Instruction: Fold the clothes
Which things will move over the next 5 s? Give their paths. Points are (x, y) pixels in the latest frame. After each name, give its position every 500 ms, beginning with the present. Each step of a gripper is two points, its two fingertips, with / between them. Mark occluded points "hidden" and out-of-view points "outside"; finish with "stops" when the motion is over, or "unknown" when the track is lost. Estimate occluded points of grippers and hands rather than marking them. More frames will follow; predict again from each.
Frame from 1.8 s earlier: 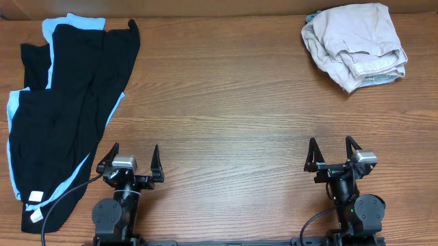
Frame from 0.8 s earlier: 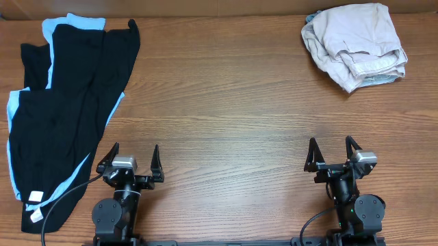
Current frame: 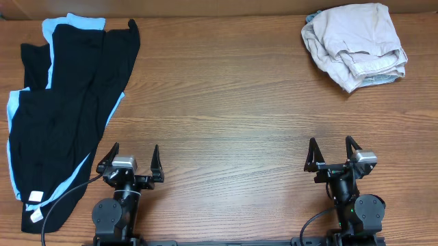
robot's left gripper: (118, 144)/(154, 145) (118, 144)/(154, 145) (118, 144)/(154, 145) (117, 144)/(154, 145) (110, 141)/(149, 141) (96, 138)/(141, 141) (108, 119)/(150, 122) (125, 113)/(161, 113) (84, 113)/(122, 106) (80, 126)/(117, 118) (66, 141)/(102, 131)
robot's right gripper: (312, 139)/(347, 138) (312, 139)/(347, 138) (313, 139)/(347, 138) (316, 136)/(352, 133) (318, 135)/(355, 131) (327, 131)/(368, 127) (318, 110)/(357, 105) (296, 97)/(328, 93) (288, 95)/(318, 89) stops

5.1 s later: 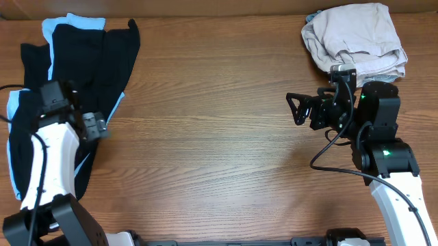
black t-shirt: (70, 101) (70, 101) (70, 101) (70, 101) (70, 101) (70, 100) (89, 102) (137, 107) (184, 112) (212, 115) (212, 115)
robot's left gripper: (60, 141)/(95, 130) (65, 136)/(86, 130) (61, 129)/(82, 123) (71, 133)/(86, 129) (69, 125)/(78, 122) (75, 122)/(79, 121) (75, 106)/(75, 106) (150, 87)/(151, 87) (256, 109)/(256, 109) (238, 89)/(266, 104) (156, 59)/(188, 62)
robot's right gripper: (288, 97)/(318, 91) (288, 98)/(317, 93) (288, 99)/(317, 94) (287, 102)/(316, 97) (288, 102)/(316, 98) (288, 102)/(316, 98) (289, 102)/(315, 97) (301, 88)/(326, 83) (359, 77)/(387, 81) (367, 82)/(397, 89) (296, 102)/(316, 102)

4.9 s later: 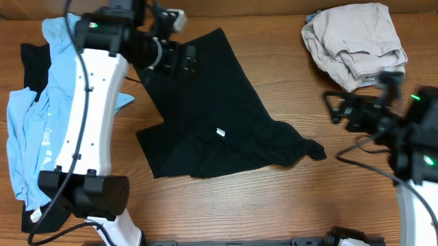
black t-shirt: (212, 115) (212, 115) (212, 115) (213, 116) (214, 116) (215, 116) (215, 116) (215, 116) (213, 112) (211, 107) (210, 110)
robot's left gripper: (167, 62)/(198, 66) (137, 53)/(171, 57) (136, 56)/(169, 60) (153, 59)/(182, 63) (165, 50)/(193, 57) (168, 52)/(187, 54) (179, 50)/(192, 51) (180, 54)/(181, 54) (160, 48)/(160, 48) (138, 44)/(138, 44) (135, 46)/(136, 46)
robot's right gripper: (318, 96)/(339, 98) (245, 137)/(264, 133) (253, 155)/(274, 154) (288, 142)/(310, 149) (310, 135)/(330, 145) (319, 131)/(338, 142) (319, 131)/(338, 142) (319, 130)/(338, 141) (314, 128)/(333, 138) (284, 127)/(303, 132) (255, 146)/(274, 146)

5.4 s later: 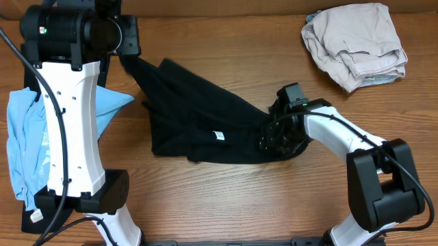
black t-shirt: (209, 122) (222, 116) (230, 112) (232, 112) (233, 112) (238, 112) (244, 113) (249, 113) (251, 112) (249, 110) (248, 108)
robot's left gripper: (120, 39)/(120, 39) (137, 47)/(137, 47) (151, 51)/(151, 51) (151, 51)/(151, 51) (151, 52)/(151, 52) (150, 54)/(150, 54) (124, 60)/(124, 60) (164, 68)/(164, 68) (177, 69)/(177, 69) (172, 66)/(172, 66) (171, 66)/(171, 66)
robot's right gripper: (259, 145)/(278, 148) (306, 118)/(321, 127) (264, 103)/(283, 104) (221, 124)/(242, 123) (233, 125)/(233, 125) (265, 126)/(265, 126) (338, 122)/(338, 122) (341, 110)/(350, 114) (293, 113)/(312, 115) (256, 142)/(273, 144) (254, 139)/(268, 140)

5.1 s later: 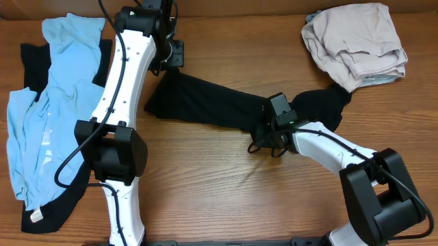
black t-shirt: (248, 108) (246, 97) (244, 86) (223, 107) (223, 129) (223, 86) (212, 1) (231, 33) (218, 58) (221, 87) (225, 112)
robot's left gripper: (171, 66)/(171, 66) (146, 51)/(146, 51) (104, 20)/(104, 20) (51, 37)/(51, 37) (26, 48)/(26, 48) outside outside (113, 45)/(114, 45) (130, 77)/(130, 77) (121, 127)/(121, 127) (139, 176)/(139, 176)
robot's right gripper: (258, 139)/(265, 140) (292, 125)/(292, 125) (383, 72)/(384, 72) (422, 94)/(422, 94) outside outside outside (332, 30)/(332, 30) (319, 81)/(320, 81) (331, 120)/(331, 120) (340, 153)/(341, 153)

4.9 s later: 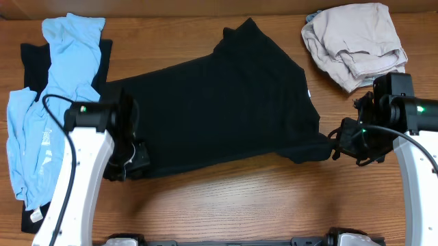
black t-shirt: (224, 109) (226, 123) (224, 125) (222, 127) stops
robot's left gripper: (137, 174)/(137, 173) (138, 189)/(138, 189) (142, 192)/(142, 192) (147, 187)/(148, 187) (131, 194)/(156, 179) (127, 171)/(157, 156) (143, 185)/(168, 177) (147, 185)/(166, 179) (151, 191)/(164, 187) (155, 189)/(155, 189) (147, 160)/(147, 160)
robot's right gripper: (339, 149)/(339, 149) (350, 170)/(350, 170) (345, 143)/(345, 143) (318, 123)/(318, 124) (300, 109)/(322, 114) (296, 107)/(324, 112) (293, 107)/(323, 112) (293, 104)/(323, 109) stops

